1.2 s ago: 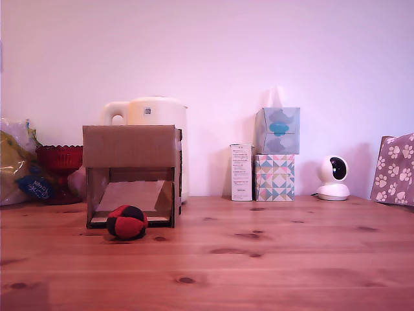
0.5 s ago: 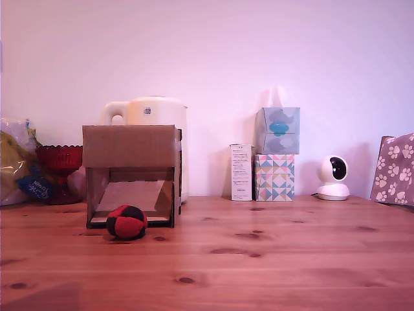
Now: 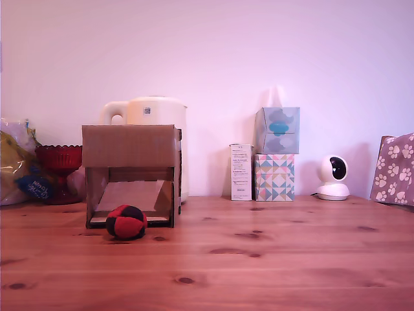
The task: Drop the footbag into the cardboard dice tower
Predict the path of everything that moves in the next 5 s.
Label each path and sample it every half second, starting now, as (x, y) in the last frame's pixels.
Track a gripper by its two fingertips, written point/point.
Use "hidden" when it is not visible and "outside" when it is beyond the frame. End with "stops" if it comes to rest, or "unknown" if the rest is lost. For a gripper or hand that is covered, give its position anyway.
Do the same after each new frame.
red and black footbag: (127, 222) (127, 222) (127, 222) (127, 222) (127, 222) (127, 223) (129, 203) (132, 155) (135, 106) (139, 87) (142, 111)
gripper: outside (8, 99)/(8, 98) (53, 151)/(53, 151) (94, 163)/(96, 163) (107, 192)/(140, 187) (114, 228)/(148, 226) (125, 218)/(134, 217) (110, 90)/(119, 87) (116, 54)/(125, 52) (147, 103)/(155, 101) (140, 110)/(157, 106)

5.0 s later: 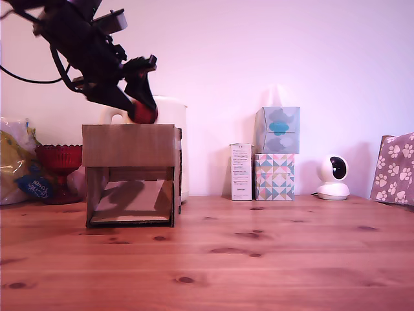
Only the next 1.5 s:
red and black footbag: (142, 111) (129, 223) stops
gripper: (140, 110)/(157, 106) (116, 52)/(141, 43) (108, 62)/(109, 61) (82, 122)/(82, 122)

